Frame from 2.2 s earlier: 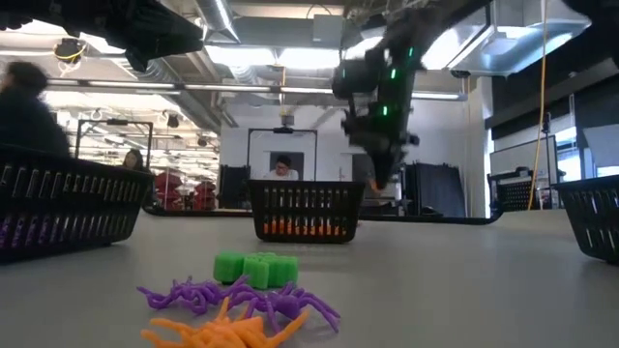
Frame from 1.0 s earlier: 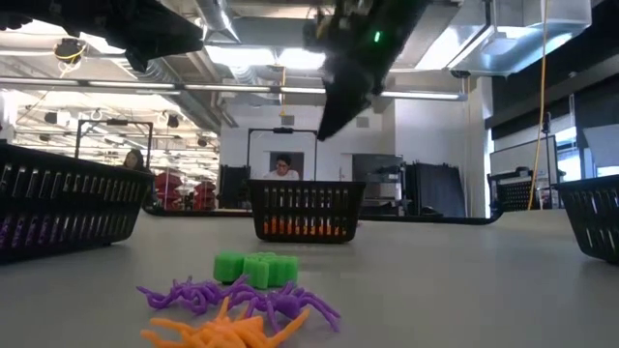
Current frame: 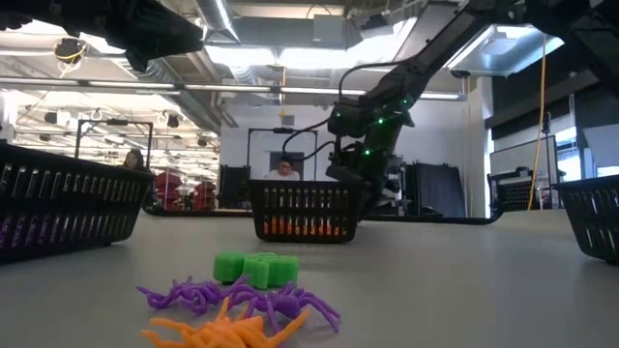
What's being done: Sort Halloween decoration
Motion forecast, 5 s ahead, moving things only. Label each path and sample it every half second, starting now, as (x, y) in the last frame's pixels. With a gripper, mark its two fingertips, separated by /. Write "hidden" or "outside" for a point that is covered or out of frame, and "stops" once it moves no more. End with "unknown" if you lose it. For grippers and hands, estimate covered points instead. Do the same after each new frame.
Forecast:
small orange spider: hidden hidden (352, 180) (316, 154) (318, 226) stops
small purple decoration: hidden hidden hidden hidden hidden hidden hidden hidden hidden (310, 129) (278, 55)
robot's right gripper: (348, 224)/(354, 224) (352, 223)/(352, 223) (352, 176)/(352, 176) (313, 130)/(314, 131) (321, 142)/(332, 146) (348, 193)/(354, 193) (347, 226)/(353, 225) (344, 223)/(346, 223) (352, 217)/(352, 217) (321, 134)/(321, 134) (292, 58)/(292, 58)

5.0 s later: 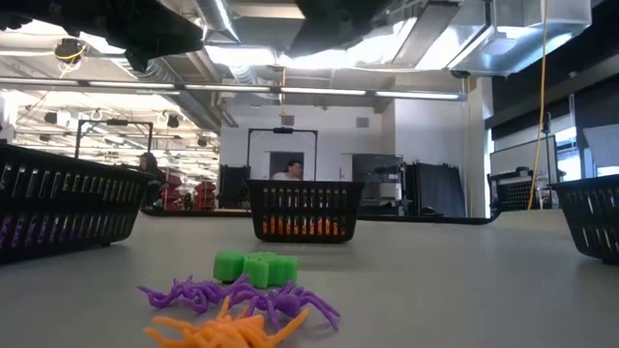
small purple decoration: (278, 55) (260, 56) (252, 53) (244, 49) (233, 44) hidden hidden hidden hidden (4, 83) (5, 85)
robot's left gripper: (202, 43)/(201, 33) (204, 28)/(203, 10) (216, 40)/(216, 20) (239, 45)/(240, 24) (248, 59)/(250, 39) (250, 62)/(251, 53) (249, 48)/(249, 48) outside (17, 58)/(17, 58) outside outside
robot's right gripper: (292, 58)/(292, 58) (272, 64)/(272, 64) (259, 54)/(259, 54) (257, 53)/(257, 53) (252, 53)/(252, 53) (254, 56)/(254, 56) (250, 56)/(255, 54) outside outside outside outside

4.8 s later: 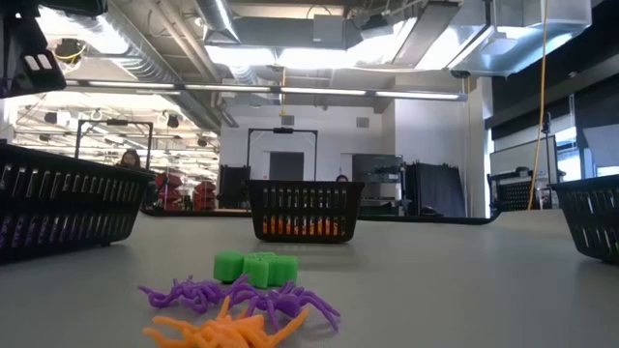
chunky green decoration: (256, 269) (256, 269) (256, 269) (256, 269) (256, 269) (260, 235) (265, 178) hidden hidden hidden hidden
orange plastic spider: (225, 333) (225, 333) (225, 333) (225, 333) (225, 333) (221, 332) (212, 332) stops
robot's left gripper: outside outside (16, 88)/outside (19, 90)/outside (18, 89)/outside (18, 87)/outside stops
robot's right gripper: outside outside outside (343, 27)/(322, 60) (282, 160)/(272, 168) (260, 302)/(264, 284) (280, 247)/(280, 247) outside outside outside/(607, 17) (386, 28)/(350, 92)

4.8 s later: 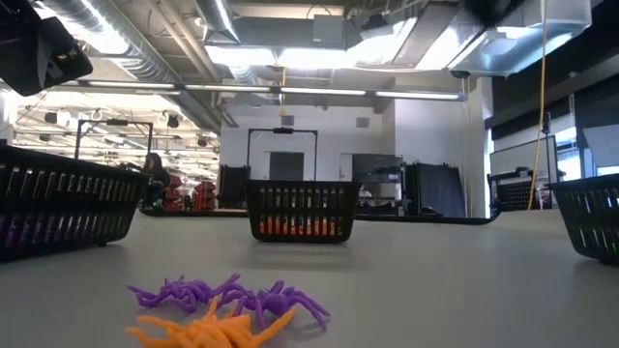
orange plastic spider: (211, 332) (211, 332) (211, 332) (211, 332) (211, 333) (209, 338) (229, 192) (249, 47) (275, 84) (296, 157) (298, 187)
purple plastic spider: (271, 304) (271, 304) (271, 304) (271, 304) (271, 304) hidden hidden (228, 282) stops
purple plastic spider: (183, 293) (183, 293) (183, 293) (183, 293) (183, 293) (183, 293) (170, 289) (157, 286) stops
robot's right gripper: outside (297, 34)/(263, 79) (246, 179)/(209, 171) (318, 251)/(206, 195) outside/(178, 320) outside (236, 285)/(236, 285) (235, 69)/(235, 69) (274, 26)/(274, 26) (288, 116)/(288, 116) (299, 157)/(299, 157)

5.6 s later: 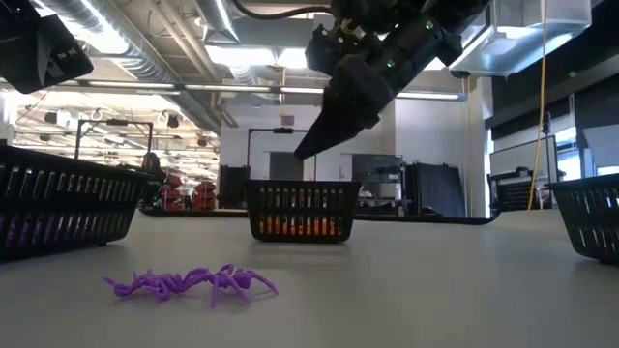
purple plastic spider: (228, 282) (228, 282) (228, 282) (220, 283) (211, 283) (174, 232) (42, 40) (10, 72) hidden hidden hidden
purple plastic spider: (155, 285) (155, 285) (155, 285) (148, 286) (133, 288) (116, 290) (100, 287) (100, 287) (100, 287) (100, 287) (84, 289)
robot's right gripper: (297, 154)/(297, 156) (276, 28)/(262, 61) (295, 120)/(271, 136) (254, 252)/(240, 241) (269, 310)/(262, 299) (227, 261)/(226, 261) (94, 38)/(94, 38) (81, 113)/(81, 113) (75, 126)/(98, 133) (112, 127)/(128, 139) (123, 296)/(145, 266)

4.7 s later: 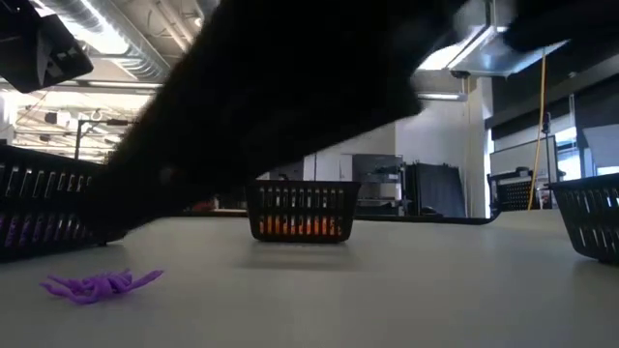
purple plastic spider: (100, 287) (73, 291) (77, 280) (108, 214) (173, 117) (206, 93) (212, 92) (211, 94) (213, 95) (186, 84) (45, 64)
robot's left gripper: (20, 82)/outside (21, 78)/outside (21, 78)/outside (21, 78)/outside (21, 78)/outside (164, 44)/outside (193, 115)/(209, 81) (220, 115)/(234, 81) (226, 97)/(227, 96) (210, 99)/(211, 99) (55, 70)/(55, 70)
robot's right gripper: (113, 226)/(133, 208) (129, 312)/(145, 285) (141, 309)/(142, 307) (159, 219)/(159, 219) (189, 125)/(189, 125) (241, 98)/(241, 98) (235, 97)/(235, 97) (235, 100)/(235, 100) (235, 101)/(235, 101) (237, 44)/(252, 43) outside

